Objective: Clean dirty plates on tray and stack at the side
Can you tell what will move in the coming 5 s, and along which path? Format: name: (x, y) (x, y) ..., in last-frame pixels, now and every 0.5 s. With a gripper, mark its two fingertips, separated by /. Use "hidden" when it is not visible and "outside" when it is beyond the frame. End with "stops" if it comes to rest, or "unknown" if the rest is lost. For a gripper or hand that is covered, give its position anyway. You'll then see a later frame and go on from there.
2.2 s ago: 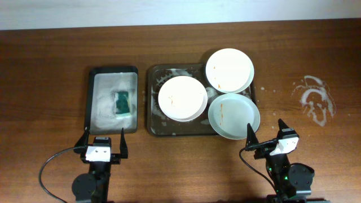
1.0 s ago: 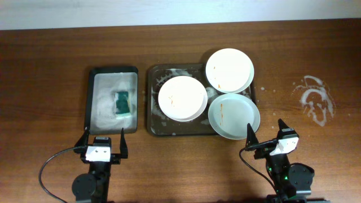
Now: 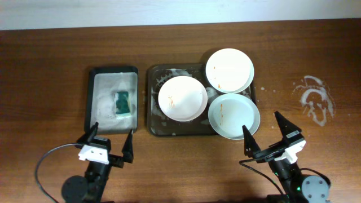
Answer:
pale pink plate: (183, 99) (183, 99) (183, 99) (183, 99) (183, 99) (182, 98) (180, 96) (179, 95) stops
robot's left gripper: (98, 123)/(129, 130) (91, 107)/(124, 112) (101, 95)/(129, 96) (112, 101)/(133, 100) (105, 102)/(126, 100) (105, 102)/(126, 100) (105, 102)/(126, 100) (101, 98)/(122, 96) (111, 97)/(122, 96) (115, 104)/(128, 103) (120, 100)/(120, 100)
robot's right gripper: (245, 126)/(275, 112) (242, 106)/(269, 93) (226, 79)/(251, 73) (202, 75)/(221, 75) (201, 88)/(212, 88) (201, 91)/(208, 91) (203, 96)/(205, 96) (200, 96)/(200, 96) stops

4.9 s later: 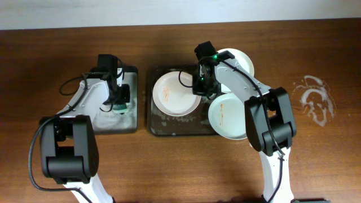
green and yellow sponge: (120, 105) (115, 95) (117, 91) (125, 89) (165, 88) (163, 91) (161, 93) stops
robot's left gripper: (119, 100)/(122, 100) (116, 91)/(116, 91) (115, 89)/(115, 89) (129, 81)/(129, 81) (168, 81)/(168, 81) (170, 81)/(170, 81) (166, 91)/(166, 91) (162, 91)/(162, 91) (158, 87)/(158, 87) (166, 97)/(166, 97) (160, 93)/(160, 93)
robot's right gripper: (199, 94)/(199, 94) (199, 94)/(199, 95) (198, 94)/(198, 94) (198, 94)/(199, 94) (198, 94)/(199, 94) (198, 94)/(199, 94) (195, 94)/(195, 94) (192, 96)/(192, 96) stops

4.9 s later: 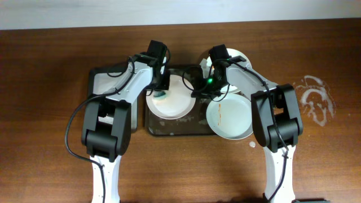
pale pink plate: (171, 97) (171, 98) (171, 98) (171, 98) (174, 97) (177, 96) (180, 94) (182, 93) (182, 93) (182, 95) (193, 87)
green and yellow sponge: (160, 94) (157, 99) (155, 103) (169, 99) (170, 95) (165, 91) (164, 90) (177, 96) (174, 99) (162, 98) (156, 90)
robot's left gripper: (160, 88)/(160, 88) (175, 99)/(175, 99) (156, 95)/(156, 95) (175, 94)/(175, 94) (155, 92)/(155, 92) (156, 75)/(156, 75) (166, 84)/(166, 84) (181, 90)/(181, 90) (178, 93)/(178, 93) (163, 94)/(163, 94) (156, 82)/(156, 82)
robot's right gripper: (192, 97)/(192, 97) (192, 97)/(192, 97) (192, 97)/(192, 97) (192, 97)/(192, 97) (192, 97)/(192, 97) (192, 97)/(192, 97) (205, 91)/(206, 91) (206, 91)/(206, 91) (205, 91)/(205, 91) (205, 92)/(205, 92) (217, 84)/(217, 84)

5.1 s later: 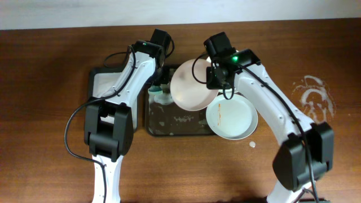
pale pink plate: (195, 85) (202, 78) (215, 67) (223, 51) (256, 34) (253, 55) (279, 76) (317, 91) (310, 100) stops
green and yellow sponge: (156, 89) (157, 89) (158, 89) (159, 90) (161, 90) (161, 90) (161, 90) (161, 90) (161, 90) (162, 88) (163, 84)
robot's left gripper: (156, 82)/(156, 82) (157, 83)/(157, 83) (159, 83)/(159, 83) (162, 84)/(162, 84) (162, 84)/(162, 84) (162, 83)/(162, 83) (162, 83)/(162, 83) (162, 83)/(162, 83) (162, 83)/(162, 83) (164, 79)/(164, 79) (164, 76)/(164, 76)
robot's right gripper: (219, 82)/(219, 82) (222, 81)/(222, 81) (232, 79)/(232, 79) (239, 65)/(240, 65) (270, 53)/(270, 53) (270, 56)/(270, 56) (309, 81)/(309, 81) (339, 108)/(340, 108) (324, 102)/(335, 117) (250, 97)/(263, 103) (251, 107)/(264, 110)

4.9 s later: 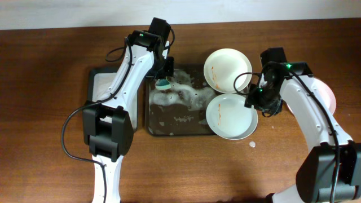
pale blue plate: (232, 116) (232, 116) (224, 114) (205, 107) (191, 104) (187, 107) (186, 106) stops
green and yellow sponge: (163, 84) (163, 84) (161, 83) (158, 82) (155, 81) (155, 81) (158, 81) (166, 87) (173, 100) (168, 101) (167, 107)
robot's left gripper: (164, 76)/(164, 76) (164, 76)/(164, 76) (164, 76)/(164, 76) (158, 76)/(158, 76) (156, 73)/(156, 73) (156, 73)/(156, 73) (159, 74)/(159, 74) (173, 84)/(173, 84) (179, 98)/(179, 98) (170, 100)/(170, 100) (174, 106)/(174, 106)
robot's right gripper: (248, 106)/(262, 110) (253, 120)/(259, 122) (254, 122)/(254, 122) (230, 116)/(230, 116) (211, 112)/(212, 112) (208, 104)/(214, 106) (208, 107)/(208, 107) stops

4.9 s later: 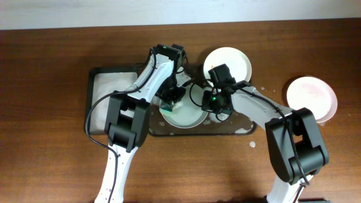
pale blue plate: (184, 105) (185, 104) (185, 99) (182, 101) (181, 104) (182, 104) (187, 95) (182, 93) (179, 96) (178, 100) (177, 100)
green and yellow sponge: (166, 107) (169, 107) (173, 99) (168, 101) (166, 110) (168, 118) (174, 102) (170, 95) (167, 96) (167, 101) (173, 96)
robot's left gripper: (173, 106)/(173, 106) (177, 106)/(177, 106) (177, 92)/(177, 92) (160, 98)/(160, 98) (168, 106)/(168, 106) (174, 119)/(174, 119) (179, 95)/(179, 95) (167, 89)/(167, 89) (172, 84)/(172, 84) (173, 99)/(173, 99) (182, 91)/(182, 91)

